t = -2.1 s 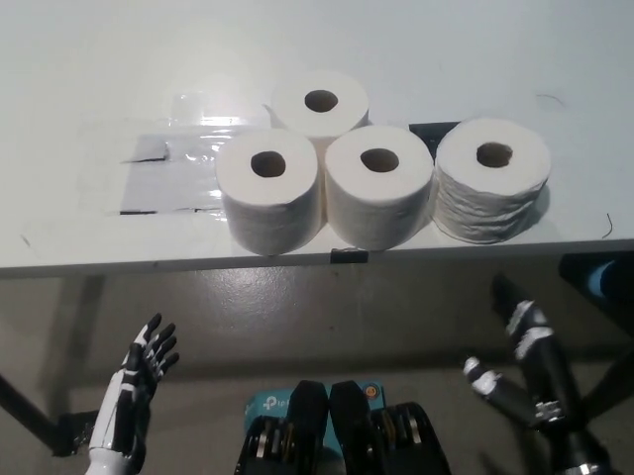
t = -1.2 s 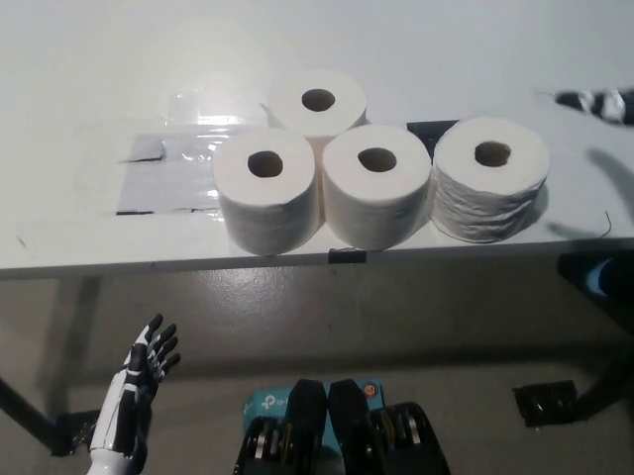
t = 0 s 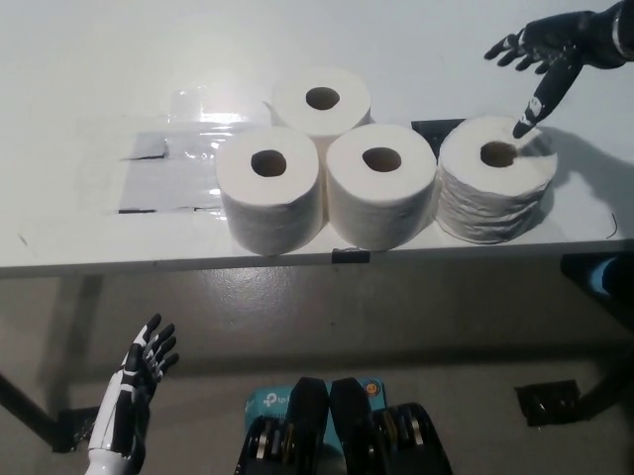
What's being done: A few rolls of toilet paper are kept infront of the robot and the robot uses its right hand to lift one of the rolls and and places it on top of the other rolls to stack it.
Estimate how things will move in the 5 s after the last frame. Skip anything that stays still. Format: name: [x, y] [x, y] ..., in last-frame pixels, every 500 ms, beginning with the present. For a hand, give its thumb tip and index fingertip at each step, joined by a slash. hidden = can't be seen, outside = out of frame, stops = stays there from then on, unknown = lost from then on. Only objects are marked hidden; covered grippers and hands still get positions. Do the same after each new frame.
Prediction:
wrinkled white toilet paper roll: [493, 180] [493, 180] [493, 180] [493, 180] [493, 180] [493, 180] [493, 180] [493, 180] [489, 175] [487, 170] [498, 165]
right robot hand: [517, 135]/[486, 56] [505, 162]/[480, 85] [500, 168]/[476, 93] [498, 160]/[475, 85] [498, 147]/[476, 74] [496, 152]/[474, 80] [492, 165]/[469, 94] [490, 169]/[468, 108] [482, 164]/[465, 113] [481, 157]/[473, 104] [499, 152]/[509, 104]

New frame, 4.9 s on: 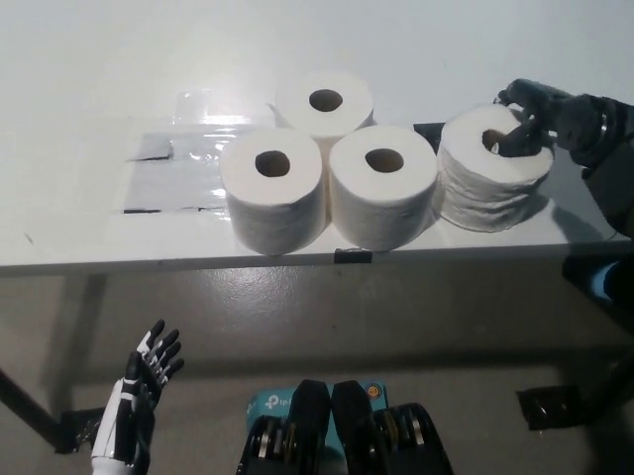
wrinkled white toilet paper roll: [493, 168] [518, 154] [557, 149] [551, 133] [562, 36] [512, 20] [431, 48] [401, 51] [373, 64] [363, 68] [359, 62]
left robot hand: [135, 354]/[160, 323] [130, 349]/[157, 318] [123, 351]/[152, 319] [121, 352]/[150, 320] [121, 352]/[150, 320] [121, 352]/[150, 319] [123, 351]/[152, 319] [126, 349]/[155, 317] [132, 348]/[160, 316] stops
right robot hand: [489, 153]/[495, 103] [535, 144]/[565, 108] [575, 163]/[596, 139] [560, 162]/[589, 140] [574, 67]/[596, 44] [531, 44]/[553, 16] [457, 61]/[475, 30] [427, 55]/[444, 23] [400, 65]/[416, 28] [388, 72]/[407, 28] [381, 58]/[397, 12]

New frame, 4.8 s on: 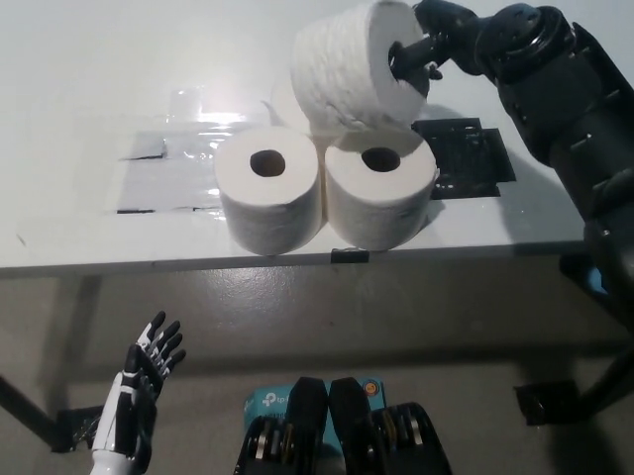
wrinkled white toilet paper roll: [360, 65] [358, 57] [357, 56] [347, 72] [345, 105] [337, 128] [330, 137] stops
left robot hand: [134, 347]/[162, 314] [137, 342]/[163, 310] [141, 340]/[168, 307] [142, 335]/[168, 302] [144, 332]/[170, 298] [146, 328]/[171, 295] [148, 326]/[173, 294] [150, 323]/[176, 291] [156, 296]/[181, 267] [161, 288]/[185, 263] [129, 312]/[157, 285]
right robot hand: [383, 67]/[401, 20] [376, 44]/[390, 0] [371, 42]/[382, 0] [364, 68]/[375, 7] [353, 84]/[354, 25] [343, 94]/[339, 29] [338, 96]/[333, 24] outside outside [587, 105]/[629, 18] [530, 353]/[582, 221]

